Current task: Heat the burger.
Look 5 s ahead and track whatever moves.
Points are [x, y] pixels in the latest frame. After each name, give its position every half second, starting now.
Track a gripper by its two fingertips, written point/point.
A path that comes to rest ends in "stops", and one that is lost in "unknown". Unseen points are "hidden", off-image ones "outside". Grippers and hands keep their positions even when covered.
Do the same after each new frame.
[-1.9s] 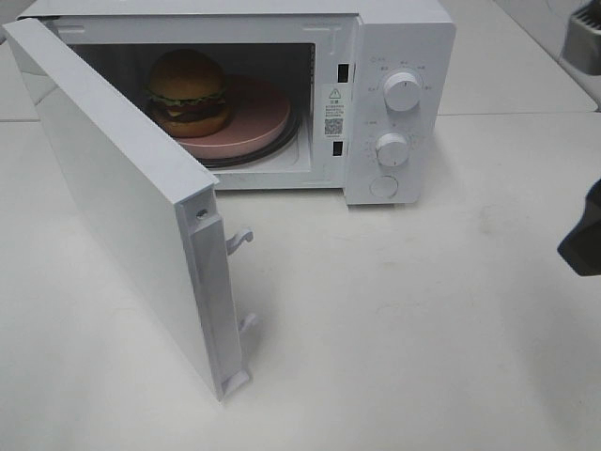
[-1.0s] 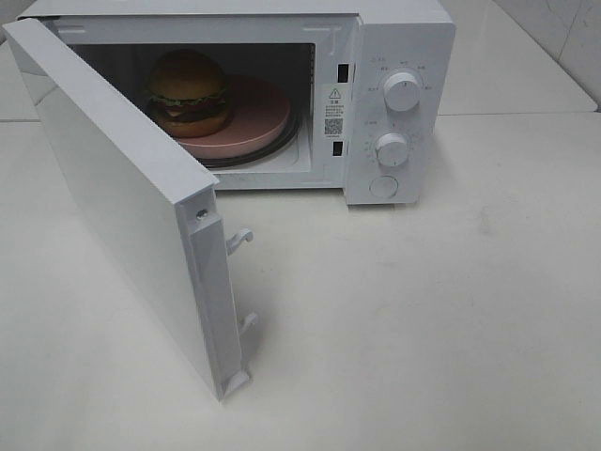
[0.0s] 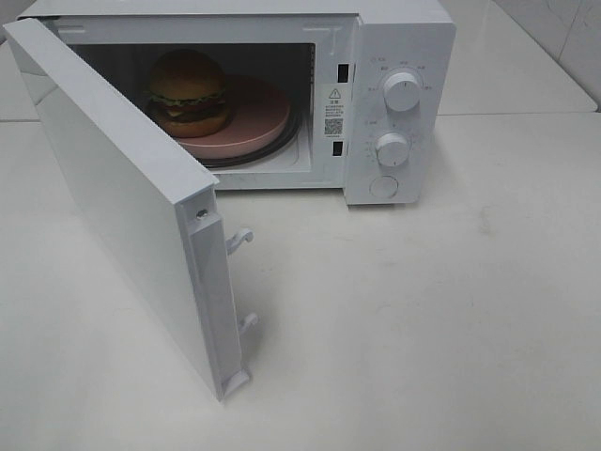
white microwave door: [127, 195] [127, 195] [127, 195] [127, 195] [127, 195] [127, 195] [127, 195] [127, 195] [127, 195] [127, 195] [149, 186]
left gripper: outside outside outside outside outside outside outside outside outside [66, 166]/[71, 175] [100, 165]/[105, 172]

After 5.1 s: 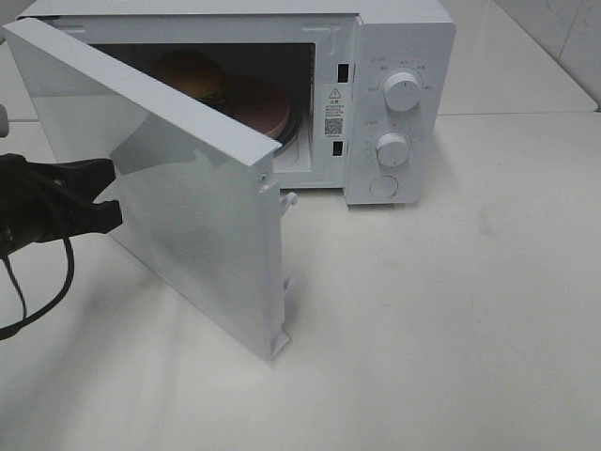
white microwave door: [154, 183] [188, 155] [194, 141] [201, 126] [203, 118] stops
left gripper: [108, 164]/[114, 172] [167, 144]/[175, 149] [207, 126]/[216, 131] [247, 109]/[257, 113] [276, 102]/[286, 106] [290, 110]/[301, 115] [292, 149]/[312, 156] [288, 221]/[326, 231] [184, 234]/[255, 251] outside outside

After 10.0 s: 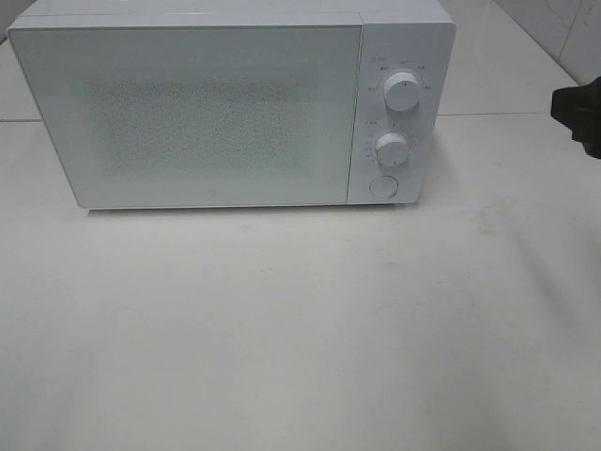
right gripper: [554, 101]/[597, 85] [510, 86]/[560, 77] [466, 122]/[518, 123] [426, 151]/[479, 159] [400, 152]/[454, 158] [373, 153]/[428, 157] [357, 151]/[414, 153] [354, 144]/[415, 147] [357, 142]/[414, 146] [362, 143]/[411, 148] [368, 144]/[409, 149]

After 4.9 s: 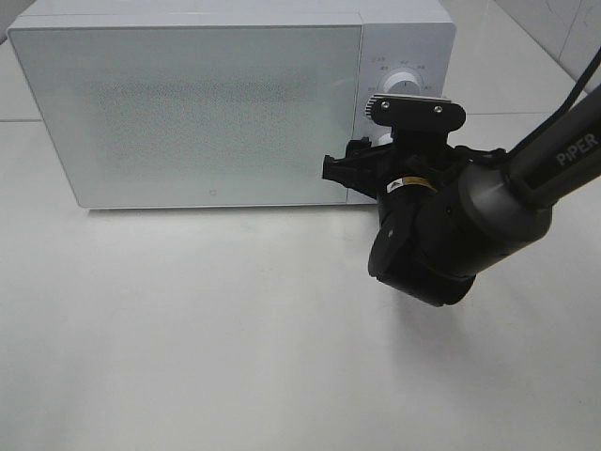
right gripper: [367, 144]/[409, 149] [370, 144]/[409, 150] [373, 144]/[408, 150] [376, 144]/[408, 150] [377, 142]/[407, 153] [381, 138]/[404, 159] [386, 135]/[398, 163] [391, 134]/[392, 164] [396, 134]/[388, 164] stops

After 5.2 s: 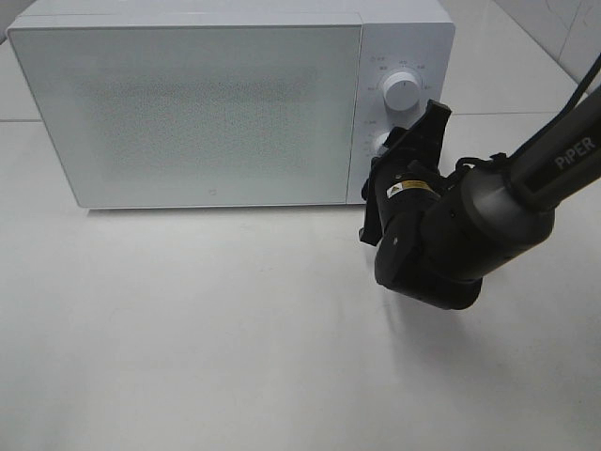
right gripper: [399, 135]/[384, 163] [399, 134]/[385, 164] [402, 136]/[387, 179] [391, 131]/[393, 182] [365, 156]/[385, 171] [352, 233]/[361, 186] [362, 280]/[357, 221] outside outside outside outside

